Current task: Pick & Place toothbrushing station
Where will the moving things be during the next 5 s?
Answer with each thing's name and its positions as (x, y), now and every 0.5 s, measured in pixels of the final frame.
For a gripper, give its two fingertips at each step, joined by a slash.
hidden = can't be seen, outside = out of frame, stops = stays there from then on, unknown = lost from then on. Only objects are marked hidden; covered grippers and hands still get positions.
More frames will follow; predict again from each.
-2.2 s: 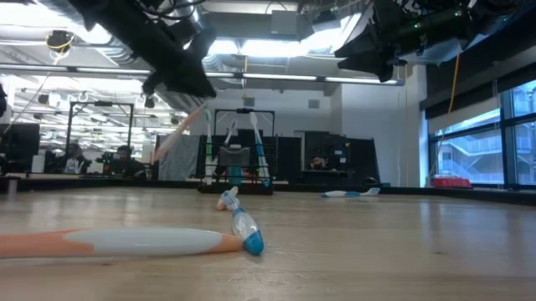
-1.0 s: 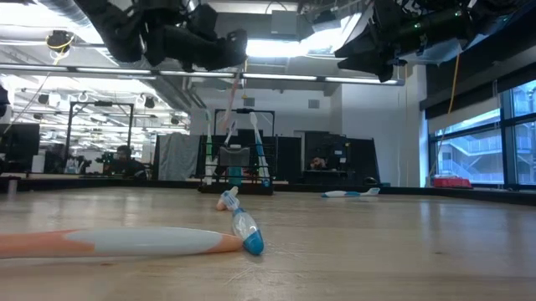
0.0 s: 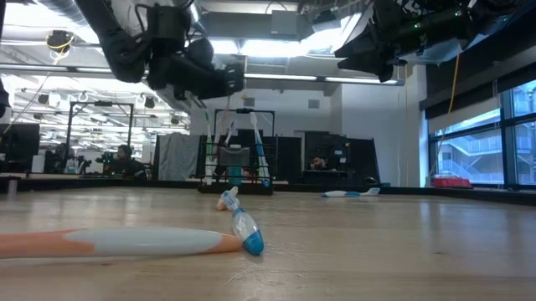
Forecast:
orange and white toothbrush: (223, 120) (219, 131) (219, 144) (218, 148) stops
robot's left gripper: (230, 93)/(232, 93) (225, 95)/(227, 95) (226, 115)/(228, 114) (227, 118)/(229, 118) (224, 122)/(228, 121) (223, 122)/(232, 121) (221, 120)/(236, 120) (222, 104)/(238, 104) (225, 67)/(240, 65) (218, 68)/(232, 68) (214, 69)/(228, 68)
robot's right gripper: (335, 55)/(338, 66) (335, 55)/(338, 66) (335, 55)/(338, 66) (335, 55)/(338, 66) (335, 55)/(338, 66) (335, 55)/(338, 66) (335, 55)/(338, 66) (335, 56)/(338, 66) (337, 60)/(339, 71) (353, 92)/(357, 105) (387, 101)/(392, 120)

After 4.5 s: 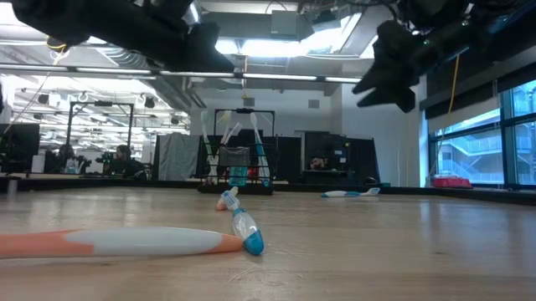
pink and white toothbrush: hidden hidden hidden hidden hidden hidden hidden hidden (528, 205) (510, 195) (479, 171)
robot's left gripper: (218, 68)/(232, 68) (214, 69)/(228, 68) (208, 61)/(218, 56) (204, 63)/(213, 57) stops
robot's right gripper: (353, 92)/(357, 105) (387, 101)/(392, 120) (410, 69)/(416, 96) (431, 26)/(442, 51) (481, 108)/(503, 116) (531, 168)/outside outside outside outside outside (455, 167)/(457, 168)

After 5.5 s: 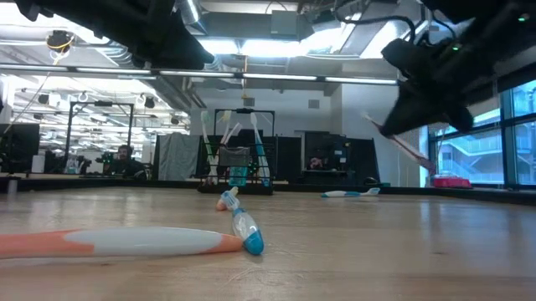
pink and white toothbrush: (401, 145) (347, 131) (309, 118) (284, 104) (268, 98) (266, 110) (261, 130) (261, 142) (261, 149) stops
robot's right gripper: (384, 135)/(385, 136) (336, 119)/(337, 120) (301, 111)/(302, 112) (277, 95)/(279, 96) (269, 87)/(270, 87) (263, 99)/(264, 99) (258, 111)/(259, 112) (259, 121)/(260, 122) (255, 136)/(256, 136) (253, 139)/(254, 139) (253, 140)/(254, 140)

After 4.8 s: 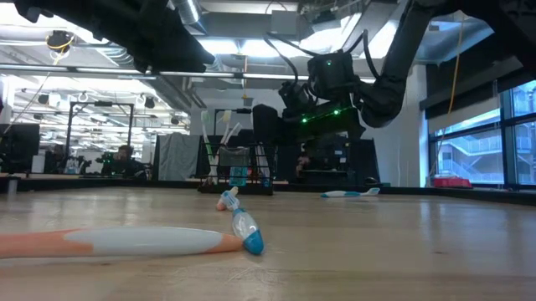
robot's left gripper: (205, 69)/(213, 61) (205, 69)/(213, 61) (205, 69)/(213, 61) (205, 69)/(213, 61) (205, 70)/(213, 62) (204, 72)/(212, 64) (205, 72)/(212, 64) (196, 94)/(199, 84) (170, 114)/(174, 104) (163, 112)/(168, 103) (163, 112)/(168, 103)
robot's right gripper: (253, 140)/(254, 140) (252, 140)/(257, 141) (250, 140)/(257, 141) (251, 133)/(258, 134) (251, 128)/(259, 128) (267, 115)/(274, 115) (314, 120)/(319, 120) (317, 113)/(322, 121) (289, 41)/(292, 56) (269, 54)/(274, 66) (274, 113)/(280, 124)

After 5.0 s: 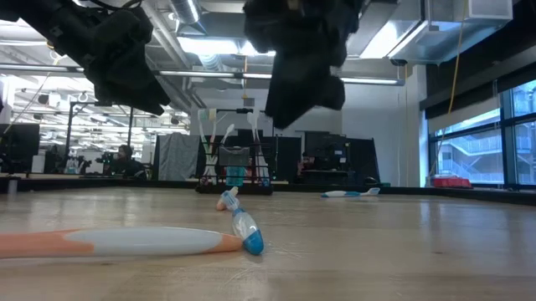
blue and white toothbrush: (243, 224) (243, 224) (243, 224) (267, 219) (293, 214) (325, 198) (343, 145) (366, 112) (381, 112) (338, 123) (316, 108)
robot's right gripper: (274, 113)/(280, 124) (242, 155)/(258, 167) (225, 187)/(245, 196) (223, 198)/(243, 204) (241, 204)/(250, 205) (250, 205)/(253, 206) (265, 160)/(267, 160) (302, 88)/(302, 88) (335, 99)/(336, 99) (310, 100)/(311, 100) (306, 74)/(307, 75)

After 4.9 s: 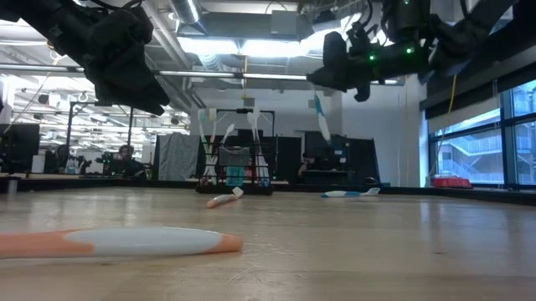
blue and white toothbrush: (321, 110) (296, 103) (276, 104) (271, 116) (267, 129) (264, 139) (263, 144) (262, 149) stops
robot's right gripper: (308, 81)/(309, 81) (297, 70)/(298, 71) (280, 73)/(281, 74) (269, 98)/(270, 98) (263, 106)/(263, 106) (259, 112)/(260, 113) (257, 118)/(258, 119) (257, 120)/(259, 121) (255, 119)/(260, 122) (253, 116)/(261, 121) (258, 103)/(266, 108)

